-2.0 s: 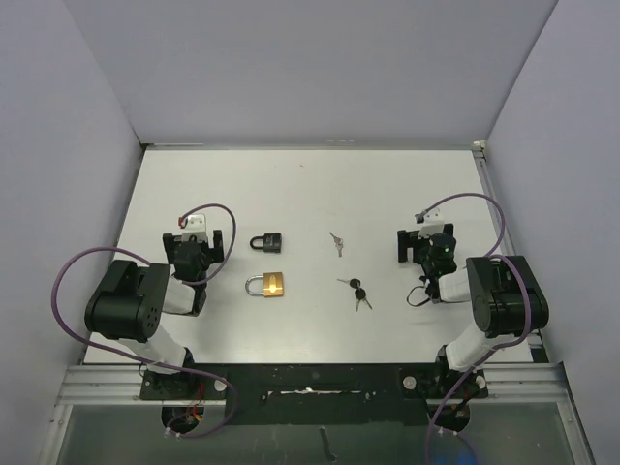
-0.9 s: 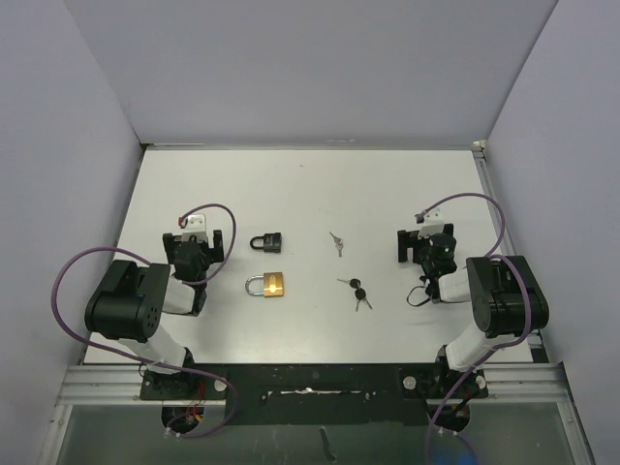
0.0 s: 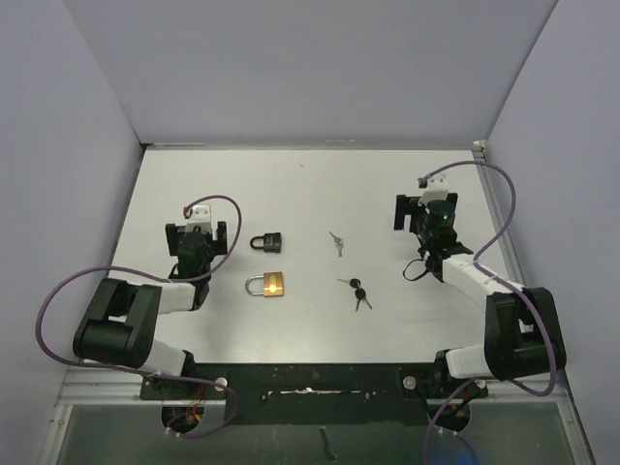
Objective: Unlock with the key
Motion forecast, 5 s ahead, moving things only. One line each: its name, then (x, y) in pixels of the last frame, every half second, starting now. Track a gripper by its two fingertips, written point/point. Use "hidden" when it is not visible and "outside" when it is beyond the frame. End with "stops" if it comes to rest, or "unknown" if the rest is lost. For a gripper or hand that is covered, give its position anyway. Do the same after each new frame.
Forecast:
black-headed key bunch: (356, 292) (356, 292) (356, 292) (356, 292) (356, 292) (356, 291) (356, 290) (358, 273) (351, 272) (347, 272) (349, 268)
robot's left gripper: (181, 234)/(215, 232) (215, 218)/(244, 213) (251, 243)/(278, 243) (253, 245)/(280, 245) (252, 245)/(280, 246) (252, 247)/(280, 247) (255, 248)/(282, 249) (288, 254)/(310, 264) (305, 259)/(323, 273) (317, 265)/(331, 281) (328, 268)/(339, 285)
robot's right gripper: (399, 211)/(433, 209) (363, 246)/(393, 239) (350, 288)/(370, 281) (352, 289)/(367, 284) (351, 286)/(363, 282) (355, 283)/(361, 282) (357, 281)/(358, 281) (357, 264)/(358, 263) (347, 263)/(348, 262) (342, 264)/(344, 264) (348, 255)/(350, 255)

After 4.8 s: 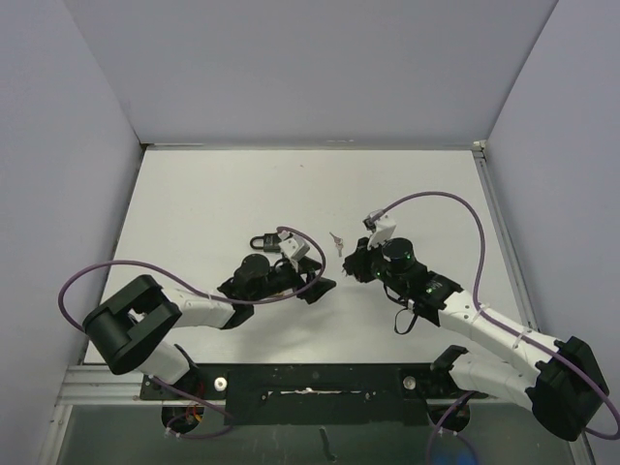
black-headed key bunch: (350, 268) (349, 266) (347, 270) (344, 274) (343, 276) (342, 276) (342, 276) (339, 276) (338, 277) (338, 272) (342, 273)
robot's left gripper: (323, 266)/(336, 283) (329, 271)/(341, 287) (323, 270)/(336, 287) (320, 270)/(332, 285) (325, 269)/(334, 282) (329, 270)/(337, 283) (330, 270)/(338, 282) (337, 275)/(339, 278) (338, 277)/(339, 279) (330, 266)/(331, 267) (334, 264)/(335, 266)
robot's right gripper: (347, 258)/(348, 258) (347, 253)/(348, 253) (342, 255)/(343, 255) (339, 264)/(340, 263) (337, 266)/(338, 266) (337, 267)/(338, 266) (336, 267)/(337, 267) (334, 269)/(335, 268) (335, 267)/(337, 265) (339, 264)/(356, 255) (351, 252)/(368, 249)

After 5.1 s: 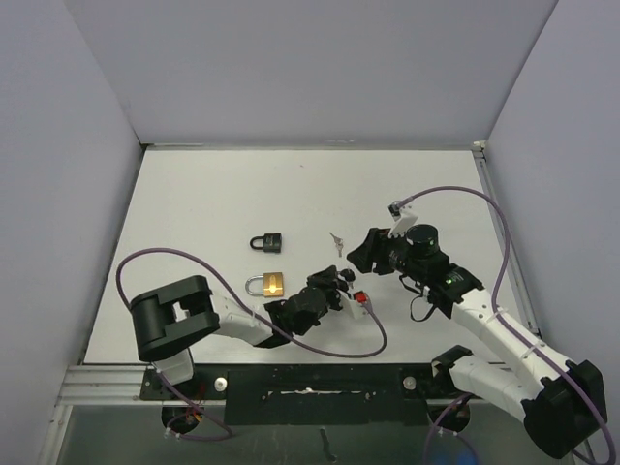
black-headed key bunch: (345, 276) (345, 265) (347, 257) (351, 256) (353, 256) (355, 256) (364, 255) (372, 255) (373, 252) (367, 256) (366, 257)
robot's left gripper: (335, 266)/(336, 268) (335, 253)/(335, 254) (338, 247)/(338, 248) (343, 244)/(343, 245) (348, 243)/(348, 243) (347, 243)/(348, 244) (332, 236)/(341, 255) (282, 214)/(310, 234) (260, 225)/(292, 242) (240, 231)/(272, 235) (252, 237)/(282, 241)
robot's right gripper: (349, 255)/(364, 253) (355, 256)/(369, 255) (358, 248)/(368, 249) (355, 248)/(362, 249) (353, 250)/(358, 250) (354, 250)/(355, 251) (363, 249)/(365, 249) (370, 247)/(373, 247) (370, 246)/(372, 245) (362, 248)/(364, 248) (360, 249)/(363, 249)

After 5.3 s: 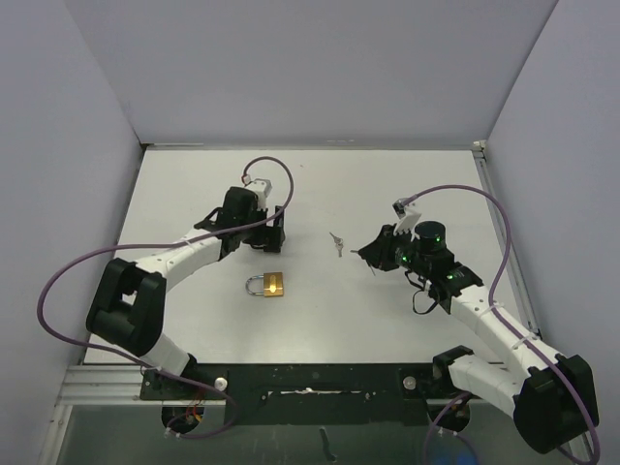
robot's left gripper: (254, 233)/(284, 238) (257, 230)/(285, 241) (257, 237)/(284, 249) (258, 244)/(285, 254) (263, 248)/(289, 258) (263, 252)/(291, 262) (258, 246)/(287, 256) (257, 245)/(286, 256) (256, 244)/(285, 254) (257, 236)/(285, 249) (260, 235)/(287, 248)

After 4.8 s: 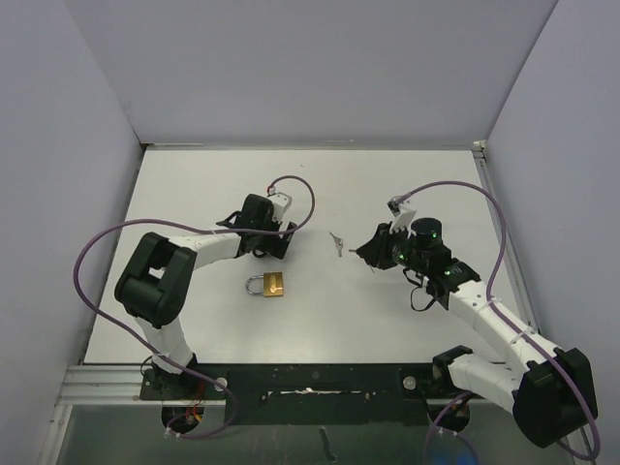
black padlock: (268, 245) (268, 245) (268, 245) (268, 245) (270, 246) (272, 248) (274, 250) (280, 252) (293, 255) (301, 260) (305, 263)
black-headed key bunch: (364, 256) (364, 256) (363, 255) (364, 256) (364, 256) (364, 256) (364, 256) (364, 258) (360, 260) (349, 262) (343, 265)
robot's left gripper: (258, 236)/(285, 250) (262, 235)/(287, 248) (264, 239)/(285, 248) (264, 240)/(285, 249) (265, 242)/(289, 252) (266, 245)/(287, 253) (268, 247)/(283, 252) (280, 243)/(292, 252) (297, 254)/(304, 269) (305, 253)/(309, 270) (307, 257)/(310, 275)
robot's right gripper: (358, 250)/(361, 249) (359, 250)/(361, 249) (358, 249)/(360, 248) (358, 250)/(361, 249) (358, 250)/(361, 250) (358, 250)/(361, 250) (358, 251)/(361, 250) (359, 253)/(362, 252) (353, 255)/(355, 254) (341, 259)/(344, 258) (335, 260)/(338, 258)

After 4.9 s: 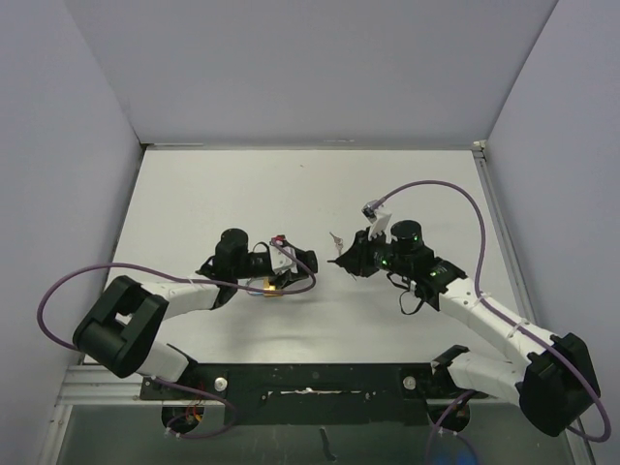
black-headed key bunch: (344, 264) (337, 266) (335, 266) (333, 267) (330, 263) (328, 258) (326, 256) (325, 256) (323, 256) stops
robot's right gripper: (337, 260)/(339, 259) (327, 262)/(330, 261) (326, 263)/(329, 262) (325, 263)/(328, 262) (323, 261)/(325, 260) (320, 255)/(322, 254) (320, 256)/(322, 255) (318, 254)/(321, 253) (315, 253)/(317, 252) stops

